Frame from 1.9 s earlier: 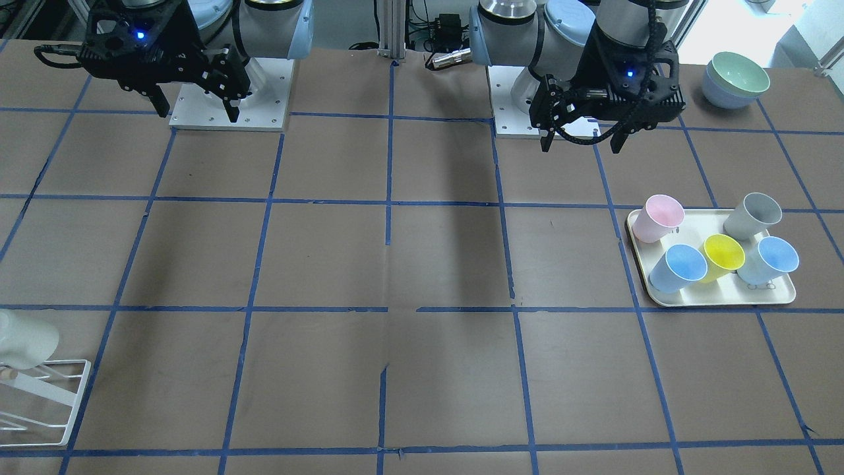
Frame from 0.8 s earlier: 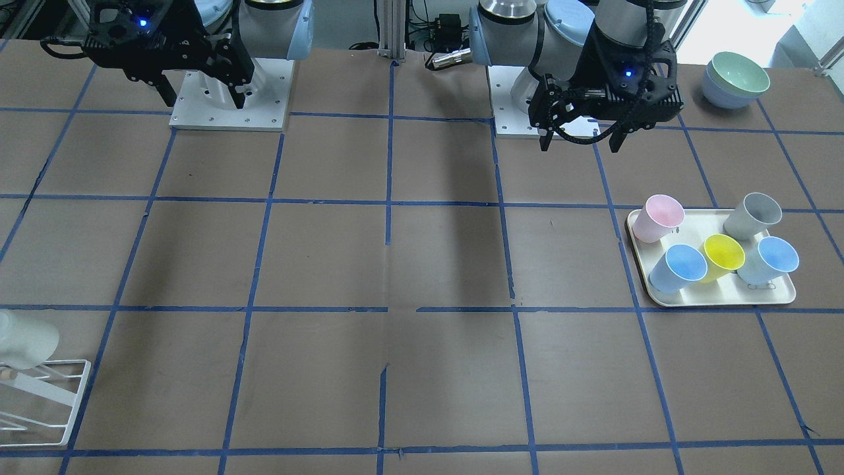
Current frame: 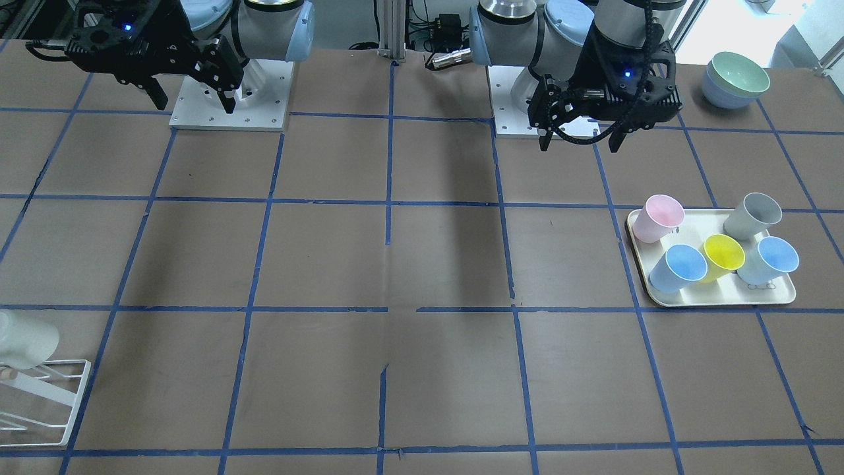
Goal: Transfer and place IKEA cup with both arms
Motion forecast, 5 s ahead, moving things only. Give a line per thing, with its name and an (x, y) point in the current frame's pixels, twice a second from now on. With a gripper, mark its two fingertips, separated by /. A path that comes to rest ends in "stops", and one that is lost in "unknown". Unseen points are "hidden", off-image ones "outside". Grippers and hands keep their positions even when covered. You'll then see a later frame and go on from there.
robot's right gripper: (229, 110)/(167, 106) (218, 113)/(156, 108) (140, 149)/(74, 145) (66, 208)/outside (40, 259)/outside (25, 288)/outside (24, 309)/outside (27, 319)/outside (31, 325)/outside (31, 326)/outside (24, 328)/outside

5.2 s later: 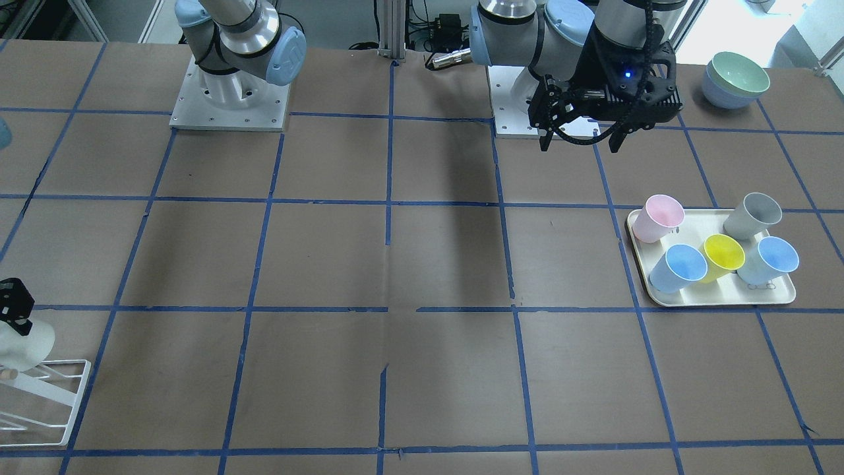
white plastic cup: (20, 343) (5, 336) (2, 293) (57, 258) (164, 235) (270, 211) (335, 158) (358, 121) (361, 107) (370, 102) (384, 96)
robot's left gripper: (609, 148)/(546, 147) (609, 148)/(546, 147) (609, 148)/(546, 147) (610, 148)/(547, 147) (609, 150)/(547, 148) (574, 160)/(515, 148) (526, 172)/(482, 143) (470, 148)/(447, 96) (449, 105)/(440, 31) (446, 101)/(442, 23) (441, 99)/(436, 21)
robot's right gripper: (21, 328)/outside outside outside (28, 231)/outside (182, 225)/(133, 232) (290, 192)/(246, 201) (348, 138)/(311, 158) (350, 96)/(334, 125) (343, 95)/(347, 124) (346, 93)/(356, 120) (362, 89)/(370, 116)

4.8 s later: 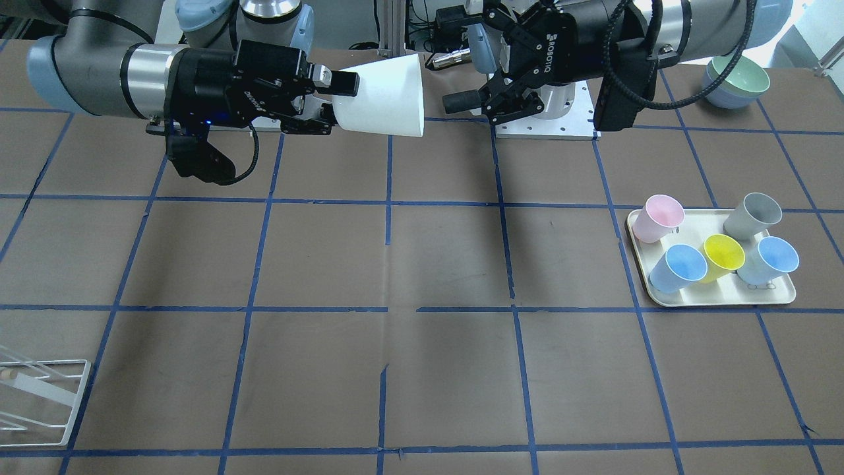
white plastic cup: (380, 98) (391, 93) (402, 88) (403, 87) (404, 86) (403, 85) (433, 121) (516, 170) (628, 178) (693, 188) (701, 202)
robot's left gripper: (442, 101)/(437, 22) (436, 96)/(430, 19) (419, 85)/(411, 14) (404, 61)/(400, 35) (402, 50)/(401, 46) (402, 50)/(401, 46) (418, 85)/(417, 83) (509, 172)/(507, 171) (630, 181)/(628, 181) (711, 164)/(710, 163) (720, 181)/(718, 181)
robot's right gripper: (359, 89)/(367, 116) (368, 88)/(375, 114) (383, 82)/(388, 108) (384, 82)/(389, 107) (383, 83)/(388, 108) (356, 86)/(368, 120) (263, 130)/(289, 154) (252, 137)/(242, 151) (248, 121)/(218, 124) (247, 125)/(194, 118) (237, 127)/(177, 117)

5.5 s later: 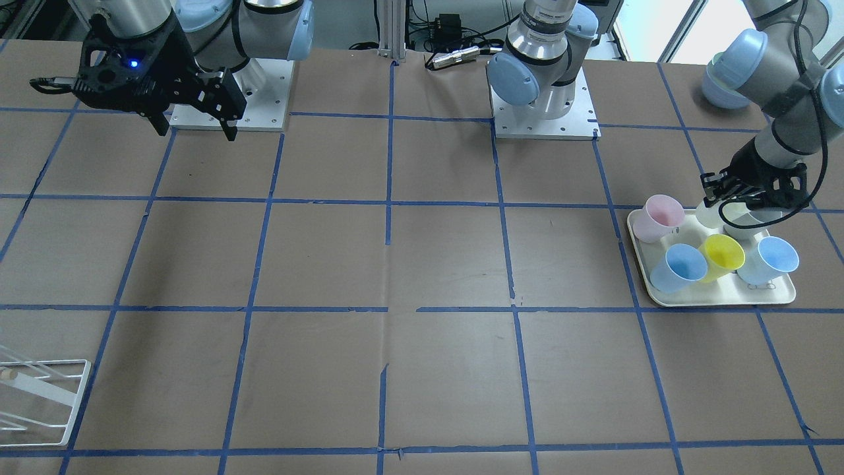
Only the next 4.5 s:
robot's left gripper: (708, 202)/(706, 202) (700, 212)/(697, 212) (731, 198)/(693, 197) (756, 153)/(708, 149) (707, 136)/(651, 134) (649, 141)/(590, 137) (639, 144)/(580, 137) (605, 149)/(546, 146) (586, 158)/(525, 155) (586, 159)/(525, 157)

